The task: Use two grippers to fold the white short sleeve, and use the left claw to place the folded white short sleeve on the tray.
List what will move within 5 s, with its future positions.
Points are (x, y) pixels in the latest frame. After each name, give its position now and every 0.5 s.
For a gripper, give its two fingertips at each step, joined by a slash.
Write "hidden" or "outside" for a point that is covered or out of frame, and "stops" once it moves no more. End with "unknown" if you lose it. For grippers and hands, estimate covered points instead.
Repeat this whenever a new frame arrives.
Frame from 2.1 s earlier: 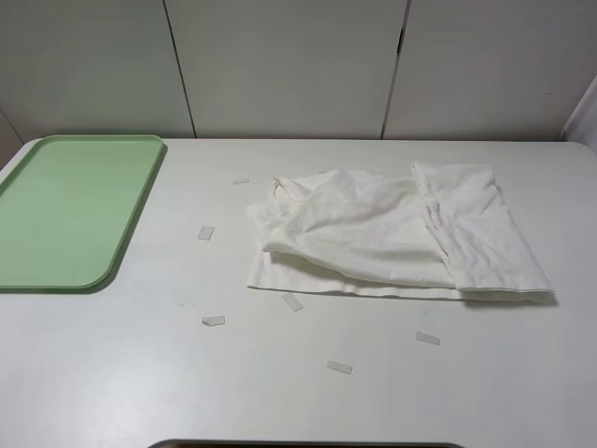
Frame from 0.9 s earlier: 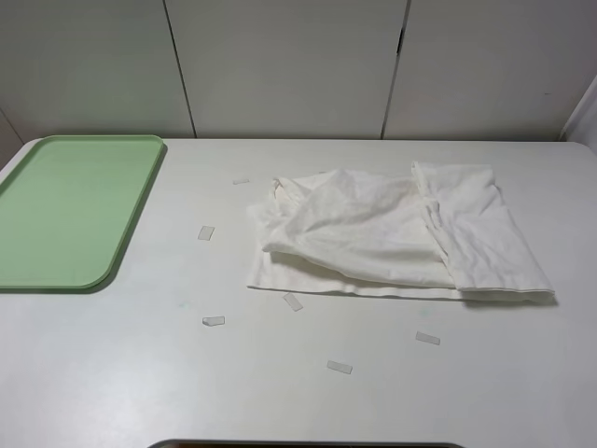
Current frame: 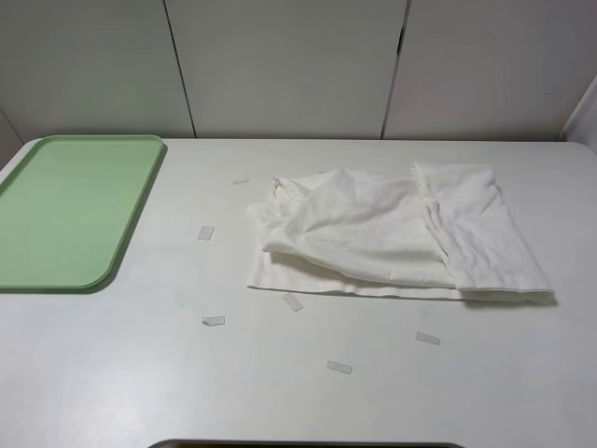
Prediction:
white short-sleeve shirt: (396, 235) (396, 235) (396, 235) (396, 235) (396, 235) (396, 235) (396, 235) (398, 235) (400, 234) (375, 239) (337, 245)
left gripper: outside outside (0, 189)/(33, 177) (83, 197)/(135, 188) (174, 209)/(237, 203) (231, 226)/(292, 221) (242, 246)/(302, 243) (263, 243)/(301, 241) (284, 239)/(298, 238) (265, 231)/(272, 231) (229, 221)/(235, 223)

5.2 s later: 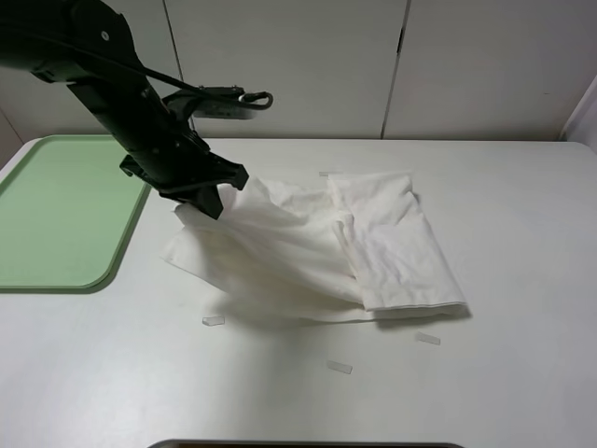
white short-sleeve shirt: (319, 248) (238, 262) (222, 269) (261, 278) (274, 284) (276, 285) stops
left gripper: (212, 217)/(217, 218) (134, 207)/(140, 209) (128, 208)/(134, 210) (200, 216)/(207, 218) (271, 240)/(278, 241) (307, 257)/(315, 259) (280, 233)/(319, 244) (250, 207)/(322, 227) (244, 212)/(311, 227) (250, 204)/(315, 215) (220, 191)/(292, 195)

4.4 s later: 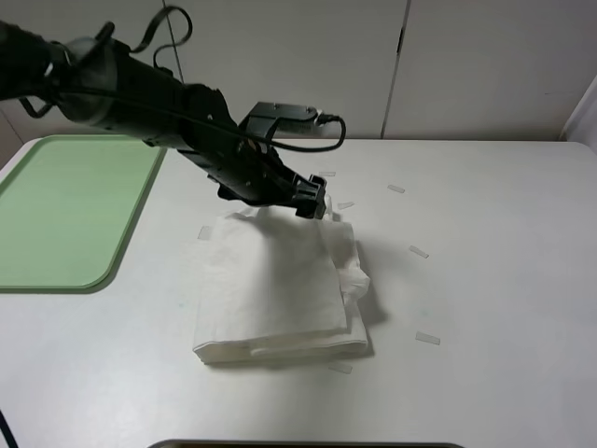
white short-sleeve shirt: (279, 282) (279, 282) (279, 282) (281, 282) (281, 281) (270, 278) (243, 270) (209, 259) (143, 236) (84, 217) (57, 200)
left gripper: (254, 207)/(317, 219) (226, 184)/(297, 188) (182, 243)/(254, 245) (191, 273)/(261, 275) (203, 283)/(265, 286) (215, 274)/(245, 278) (200, 258)/(217, 261) (176, 242)/(181, 242) (113, 220)/(119, 220) (57, 203)/(62, 203) (29, 191)/(35, 190)

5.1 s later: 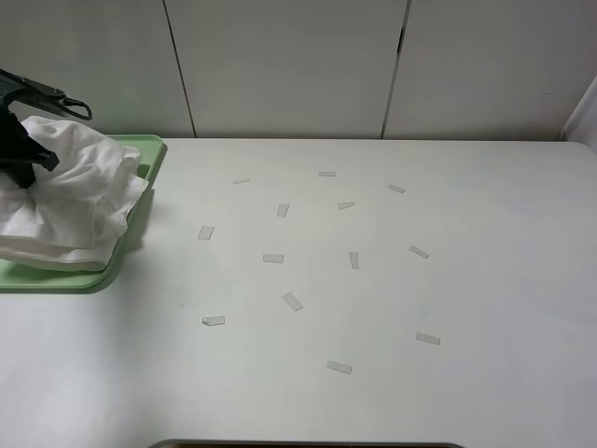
left gripper: (23, 188)/(29, 187) (16, 183)/(22, 183) (10, 173)/(24, 174) (4, 162)/(26, 166) (0, 144)/(22, 148) (0, 112)/(1, 111) outside outside outside outside outside

